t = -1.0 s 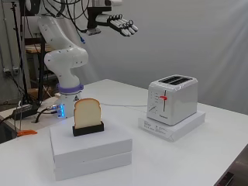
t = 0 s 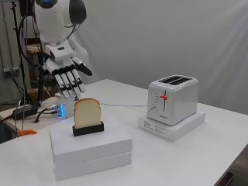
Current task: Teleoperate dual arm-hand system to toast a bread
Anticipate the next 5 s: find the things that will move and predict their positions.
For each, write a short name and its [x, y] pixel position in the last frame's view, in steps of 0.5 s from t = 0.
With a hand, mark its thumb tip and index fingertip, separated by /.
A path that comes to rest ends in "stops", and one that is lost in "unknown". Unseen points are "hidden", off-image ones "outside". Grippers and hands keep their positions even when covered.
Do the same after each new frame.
slice of bread: [88, 115] [88, 115] [88, 115] [112, 99] [143, 79] [164, 69] [171, 76] [177, 82] [179, 84] [179, 85] [179, 88]
five-fingered robot hand: [91, 74]/[83, 91] [92, 90]/[92, 101] [93, 106]/[101, 110] [115, 93]/[125, 94] [141, 72]/[152, 71] [158, 60]/[171, 57] [160, 60]/[175, 58] [163, 60]/[179, 58] [162, 85]/[177, 88] [160, 93]/[174, 99] [158, 69]/[172, 71]

